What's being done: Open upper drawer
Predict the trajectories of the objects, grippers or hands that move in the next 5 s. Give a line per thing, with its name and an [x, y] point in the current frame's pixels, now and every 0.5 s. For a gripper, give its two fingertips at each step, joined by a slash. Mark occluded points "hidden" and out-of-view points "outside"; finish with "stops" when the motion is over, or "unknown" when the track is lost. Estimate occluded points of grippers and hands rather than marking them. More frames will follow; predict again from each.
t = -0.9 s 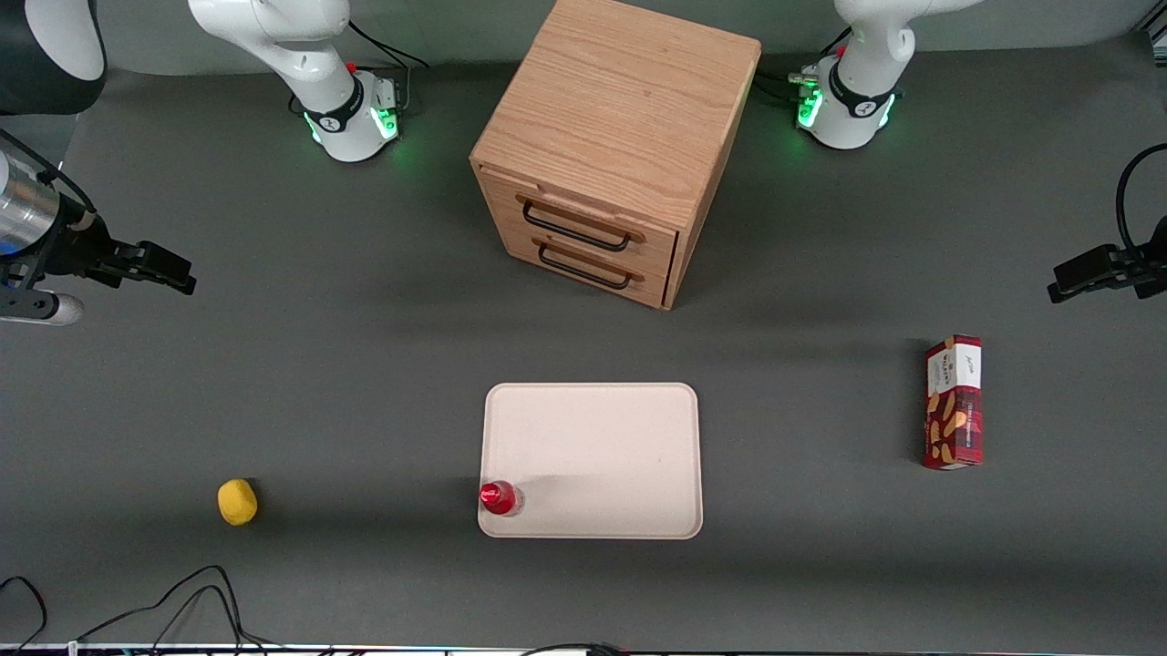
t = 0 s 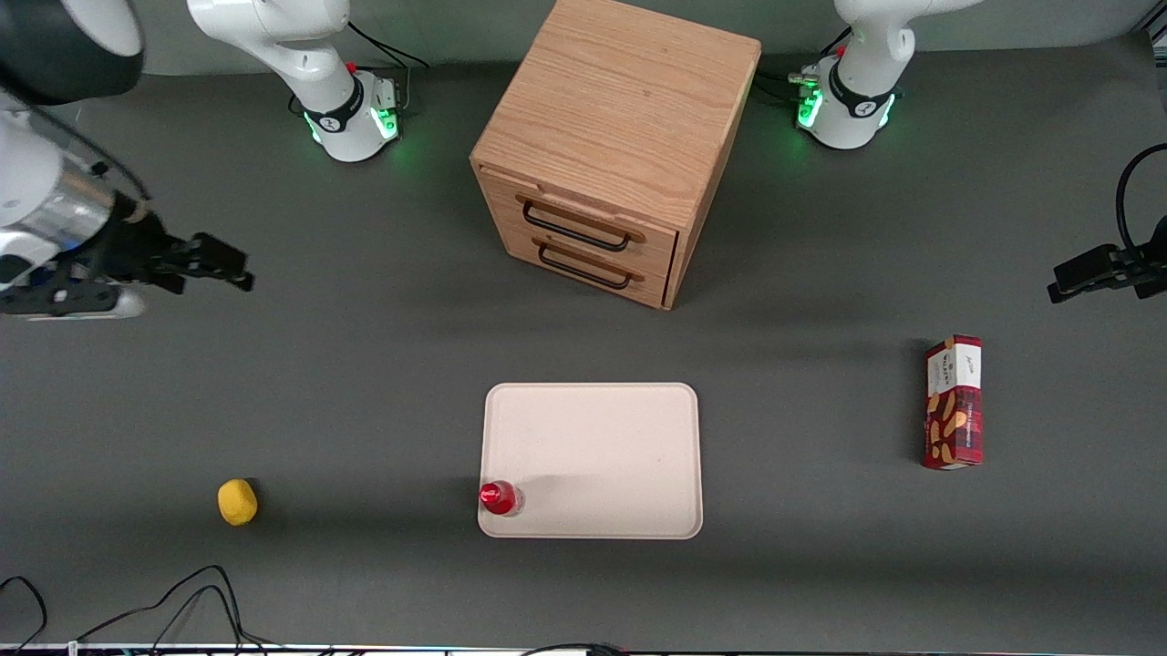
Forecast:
upper wooden drawer with black handle: [609, 155] [609, 155] [609, 155] [609, 155] [609, 155] [609, 155] [609, 155] [608, 157] [605, 164] [594, 189] [585, 210]
gripper: [181, 283]/[245, 282] [342, 265]/[407, 241] [480, 252]/[530, 208] [502, 285]/[535, 232] [533, 270]/[559, 216] [543, 269]/[567, 216] [547, 276]/[570, 224] [551, 282]/[573, 230] [545, 293]/[570, 243] [528, 320]/[554, 270] [517, 344]/[544, 294]

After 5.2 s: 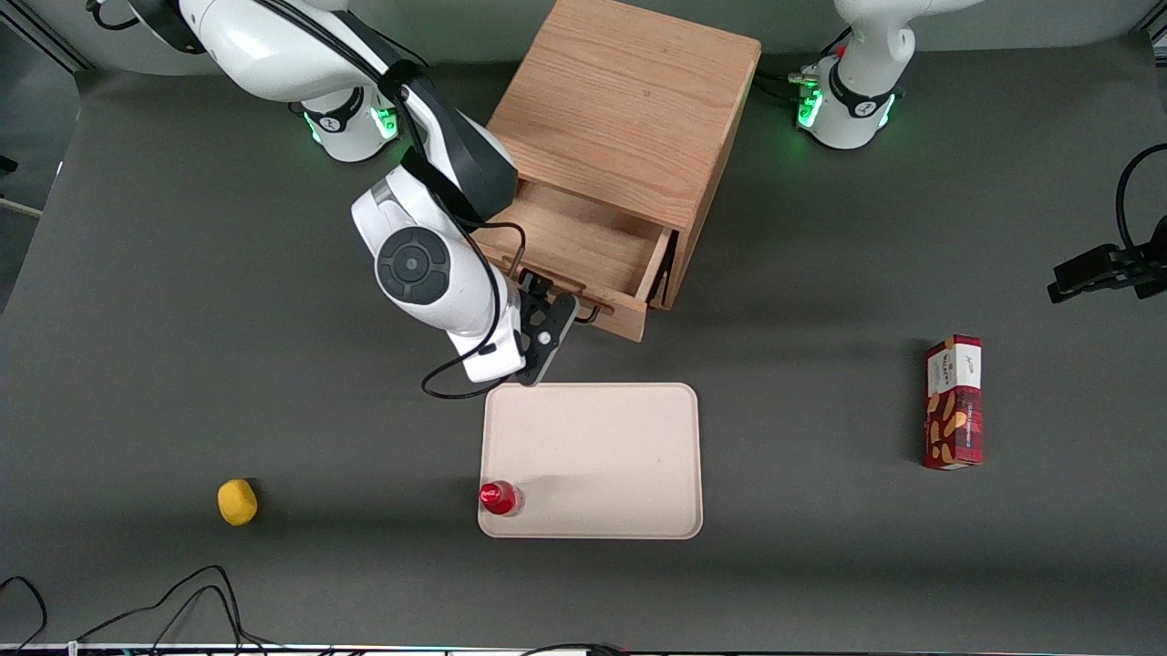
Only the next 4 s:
upper wooden drawer with black handle: [582, 217] [572, 238] [564, 255] [556, 272] [550, 284] stops
gripper: [511, 352]/[540, 301] [499, 375]/[529, 325] [487, 396]/[518, 345] [463, 418]/[496, 367] [462, 426]/[496, 375] [460, 427]/[494, 377] [432, 422]/[472, 366] [266, 436]/[328, 393] [151, 338]/[218, 329]

